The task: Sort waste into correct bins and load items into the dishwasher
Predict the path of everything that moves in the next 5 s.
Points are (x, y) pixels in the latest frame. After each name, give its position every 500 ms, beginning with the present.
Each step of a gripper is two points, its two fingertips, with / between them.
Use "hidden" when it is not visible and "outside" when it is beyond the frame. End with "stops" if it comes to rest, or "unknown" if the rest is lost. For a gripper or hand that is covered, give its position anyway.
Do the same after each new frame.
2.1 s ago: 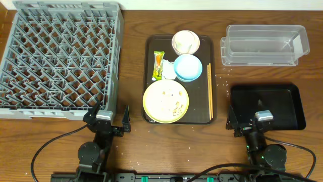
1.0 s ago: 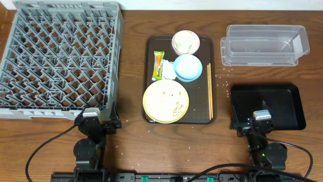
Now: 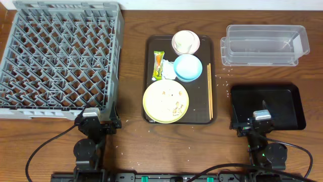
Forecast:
left gripper: (85, 104)/(114, 102) (93, 100)/(120, 102) (104, 94)/(129, 103) (120, 73)/(137, 87) (134, 70)/(146, 81) (148, 71)/(155, 78) (146, 66)/(145, 83) (146, 60)/(145, 76) (145, 54)/(146, 70) (145, 49)/(146, 64) (153, 50)/(154, 65)

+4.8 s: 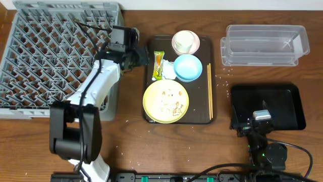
left gripper: (146, 48)/(147, 62) (161, 52)/(161, 68) (162, 53)/(162, 69) (163, 56)/(163, 71) (164, 58)/(163, 72) (165, 61)/(163, 74) (165, 56)/(164, 70) (113, 44)/(119, 60) (81, 37)/(92, 56) stops
right gripper: (233, 105)/(263, 100) (233, 105)/(263, 100) (233, 105)/(263, 100) (233, 105)/(263, 100) (233, 105)/(263, 100) (233, 105)/(263, 100) (233, 105)/(263, 100) (233, 105)/(263, 100) (230, 105)/(260, 98) (236, 105)/(262, 95) (264, 99)/(280, 92)

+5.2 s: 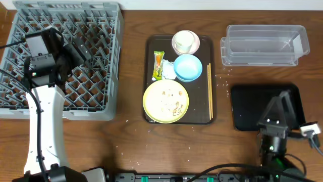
light blue bowl: (188, 68) (188, 68) (188, 68) hidden hidden (188, 68) (188, 68) (189, 68) (192, 67) (197, 66) (198, 66)
right gripper: (275, 97)/(288, 91) (240, 30)/(268, 28) (178, 27)/(189, 47) (158, 45)/(166, 62) (152, 56)/(156, 72) (162, 56)/(164, 71) (162, 58)/(165, 73) (155, 64)/(158, 79) (155, 65)/(159, 80) (161, 62)/(164, 77) (163, 62)/(166, 77)

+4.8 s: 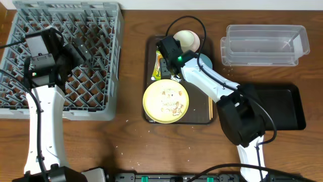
crumpled white napkin: (171, 72) (171, 72) (170, 71) (170, 69) (195, 49) (227, 24) hidden (265, 49) stops
green and orange snack wrapper: (158, 65) (158, 65) (158, 65) (157, 65) (154, 64) (151, 62) (151, 62) (151, 62) (151, 62) hidden hidden
light blue bowl: (198, 66) (199, 66) (196, 67) (189, 68) stops
right gripper: (163, 61)/(166, 77) (164, 64)/(167, 77) (165, 64)/(167, 75) (164, 60)/(166, 72) (191, 41)/(192, 54) (225, 19)/(225, 32) (253, 21)/(258, 36) (233, 7)/(228, 17) (155, 39)/(161, 56) (150, 54)/(155, 70) (145, 69)/(150, 83)

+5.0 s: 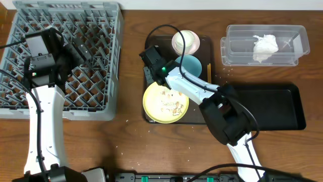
left gripper: (80, 38)/(91, 57) (80, 38)/(91, 57) (80, 38)/(91, 57) (80, 38)/(91, 57) (80, 38)/(91, 57) (82, 38)/(93, 57) (95, 37)/(104, 54) (107, 35)/(115, 52) (129, 42)/(134, 58) (158, 56)/(159, 71) (179, 65)/(177, 80)
right gripper: (145, 69)/(150, 83) (208, 39)/(213, 51) (249, 28)/(256, 41) (247, 18)/(244, 30) (203, 24)/(213, 40) (202, 29)/(207, 45) (228, 25)/(228, 42) (253, 20)/(248, 40) (263, 18)/(256, 39) stops

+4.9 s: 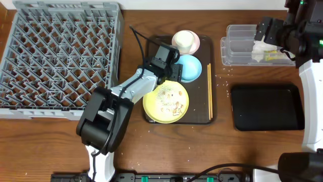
light blue bowl: (188, 69) (179, 67) (169, 65) (168, 65) (168, 65) (168, 64) (166, 65) (168, 61) (142, 44) (106, 35) (100, 30)
left gripper: (182, 66)/(179, 81) (171, 61)/(168, 74) (160, 56)/(158, 68) (185, 64)/(180, 79) (191, 69)/(185, 84) (187, 71)/(183, 86) (186, 70)/(182, 84) (186, 65)/(182, 78) (152, 43)/(150, 57) (108, 25)/(103, 42) (67, 17)/(61, 37)

